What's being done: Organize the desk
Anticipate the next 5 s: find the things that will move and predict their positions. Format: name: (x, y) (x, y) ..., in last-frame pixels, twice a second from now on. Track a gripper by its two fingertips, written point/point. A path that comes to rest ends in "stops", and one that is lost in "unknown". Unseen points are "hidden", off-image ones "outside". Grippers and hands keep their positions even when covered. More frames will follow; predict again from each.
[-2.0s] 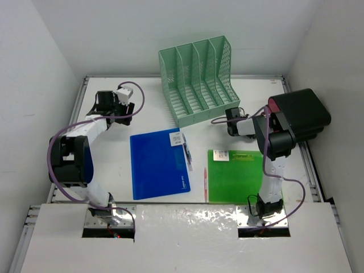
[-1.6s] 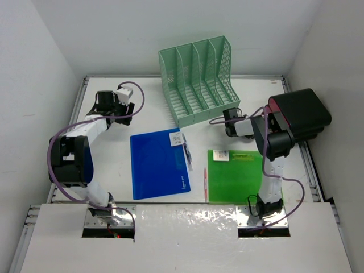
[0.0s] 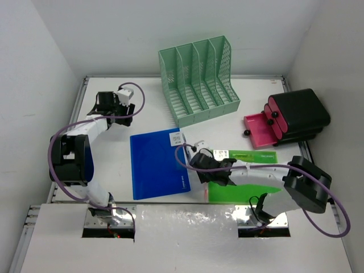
orange-pink pen: (205, 184) (203, 184) (208, 183) (242, 142) (260, 126) (260, 127) (257, 126) stops
blue and white pen: (187, 148) (187, 148) (187, 148) (187, 148) (187, 148) (187, 148) (187, 148) (187, 148) (187, 148) (187, 147) (196, 147)
robot's left gripper: (122, 116)/(132, 120) (118, 119)/(129, 123) (103, 132)/(114, 134) (102, 135)/(113, 137) (101, 134)/(112, 136) (102, 135)/(112, 137) (102, 135)/(112, 137) (102, 135)/(112, 137) (103, 136)/(113, 138) (121, 136)/(129, 141) (124, 138)/(131, 143)
robot's right gripper: (201, 174)/(208, 172) (198, 180)/(201, 179) (206, 175)/(206, 175) (245, 118)/(246, 118) (263, 124)/(263, 124) (259, 128)/(260, 128) (257, 125)/(261, 124) (255, 116)/(264, 114) (190, 142)/(195, 139) (186, 147)/(189, 145) (194, 144)/(194, 143)

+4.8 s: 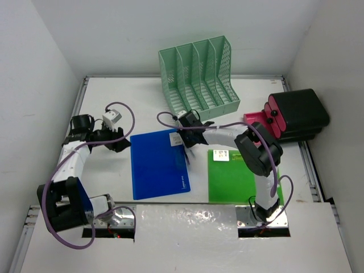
blue and white pen: (188, 146) (211, 139) (240, 127) (256, 128) (259, 127) (264, 129) stops
dark pen with clear cap: (188, 158) (188, 158) (188, 158) (188, 158) (188, 158) (188, 158) (188, 158) (188, 158) (187, 157) (193, 156) (215, 148)
robot's right gripper: (187, 144)/(188, 143) (202, 140)/(202, 139) (245, 118)/(245, 118) (260, 122)/(260, 122) (262, 121)/(262, 121) (258, 120)/(266, 122) (202, 123)/(213, 118) (189, 164)/(193, 160) (187, 164)/(191, 160) (187, 149)/(188, 149) (213, 130)/(213, 130)

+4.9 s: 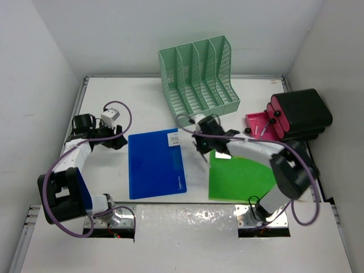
dark pen with clear cap: (202, 154) (253, 131) (260, 130) (261, 130) hidden hidden hidden hidden hidden hidden hidden
pink drawer with black knob: (262, 129) (262, 129) (262, 129) (262, 129) (262, 129) (264, 129) (269, 129) hidden hidden hidden (281, 127)
robot's right gripper: (199, 148)/(199, 148) (256, 121)/(257, 121) (263, 124)/(264, 124) (257, 122)/(267, 123) (238, 122)/(245, 118) (245, 131)/(248, 127) (260, 128)/(261, 127) (267, 121)/(268, 121) (270, 122)/(270, 122) (263, 105)/(272, 100) (204, 147)/(216, 139)

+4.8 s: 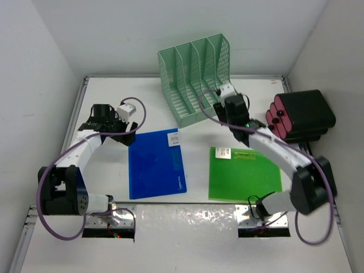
blue folder: (156, 164) (156, 164) (156, 164) (156, 164) (156, 164) (153, 159) (151, 156) (149, 154) (149, 149) (148, 142) (148, 139)
robot's left gripper: (121, 132)/(135, 140) (115, 138)/(130, 146) (110, 136)/(127, 145) (113, 138)/(129, 147) (114, 139)/(129, 148) (114, 139)/(130, 148) (115, 138)/(130, 148) (115, 132)/(128, 146) (115, 125)/(124, 146) (122, 143)/(124, 167) (126, 147)/(128, 171)
robot's right gripper: (224, 114)/(238, 108) (195, 193)/(198, 179) (188, 187)/(188, 178) (182, 196)/(182, 185) (182, 195)/(180, 187) (181, 183)/(180, 180) (177, 175)/(177, 175) (170, 171)/(170, 171) (173, 160)/(173, 159) (170, 150)/(170, 149) (168, 145)/(168, 145)

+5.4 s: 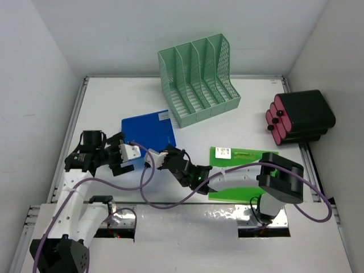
blue folder: (147, 138) (147, 137) (149, 132) (147, 124) (145, 124) (145, 127) (146, 129) (145, 133) (150, 134) (158, 127) (162, 116)
robot's left gripper: (125, 144)/(131, 166) (127, 146)/(132, 167) (130, 147)/(131, 150) (129, 140)/(129, 141) (123, 129)/(124, 130) (123, 127)/(124, 128) (126, 128)/(127, 129) (129, 127)/(130, 129) (121, 107)/(134, 130) (83, 90)/(109, 101) (66, 95)/(94, 100)
robot's right gripper: (168, 144)/(168, 144) (166, 144)/(167, 143) (167, 143)/(167, 143) (166, 150)/(173, 134) (188, 143)/(198, 121) (174, 141)/(179, 122) (168, 135)/(172, 115) (161, 126)/(161, 121) (163, 134)/(163, 131) (168, 125)/(170, 123) (171, 115)/(172, 113)

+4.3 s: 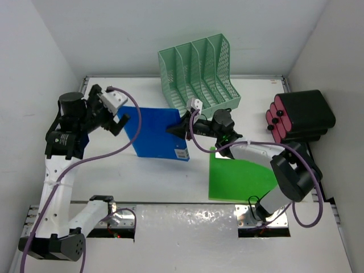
blue folder: (156, 133) (160, 121) (166, 103) (207, 43) (202, 59) (199, 62) (196, 63) (201, 54) (193, 61) (193, 70) (193, 75)
robot's left gripper: (108, 99)/(127, 118) (76, 89)/(104, 98) (67, 101)/(93, 106) (88, 112)/(110, 118) (91, 112)/(113, 119) (92, 112)/(113, 119) (94, 113)/(114, 120) (96, 116)/(116, 122) (96, 115)/(116, 122) (96, 115)/(116, 122) (100, 116)/(118, 123)
robot's right gripper: (165, 129)/(166, 127) (170, 124)/(171, 122) (175, 103)/(176, 101) (209, 40)/(211, 38) (205, 52)/(207, 51) (200, 55)/(202, 54) (199, 62)/(201, 61) (205, 58)/(207, 57) (198, 64)/(200, 63) (197, 75)/(199, 74) (201, 86)/(222, 78)

